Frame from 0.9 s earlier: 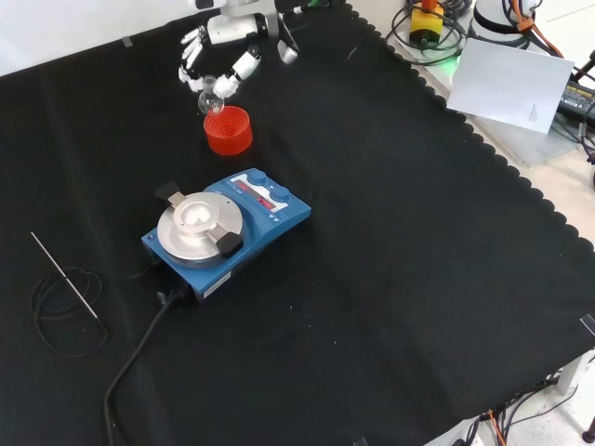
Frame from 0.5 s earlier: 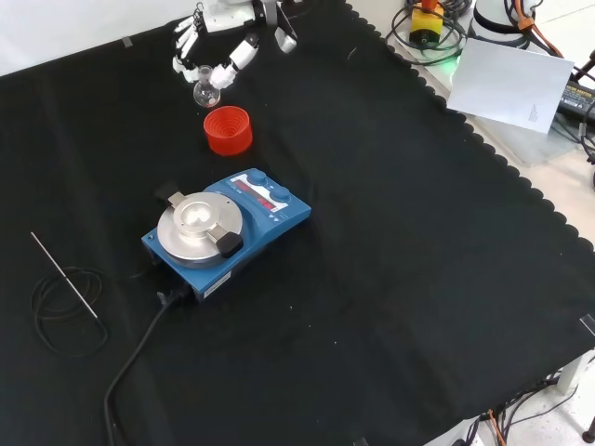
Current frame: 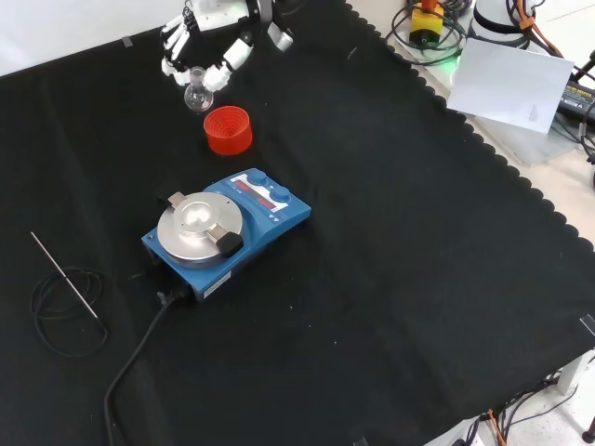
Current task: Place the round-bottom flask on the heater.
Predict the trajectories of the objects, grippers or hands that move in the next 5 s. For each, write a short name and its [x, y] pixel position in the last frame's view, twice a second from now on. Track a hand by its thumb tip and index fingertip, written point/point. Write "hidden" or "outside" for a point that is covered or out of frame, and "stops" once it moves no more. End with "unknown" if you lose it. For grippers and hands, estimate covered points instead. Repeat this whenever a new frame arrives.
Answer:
clear round-bottom flask: [198, 93] [188, 111] [174, 142] [180, 169] [188, 188] [192, 196] [192, 202] [192, 206] stops
white robot hand: [207, 83]/[187, 79] [197, 100]/[176, 98] [184, 132]/[161, 132] [189, 159]/[167, 161] [197, 178]/[174, 180] [200, 185]/[178, 188] [200, 190]/[178, 195] [200, 196]/[178, 200] [201, 198]/[178, 202] [206, 197]/[172, 200] [209, 197]/[163, 200]

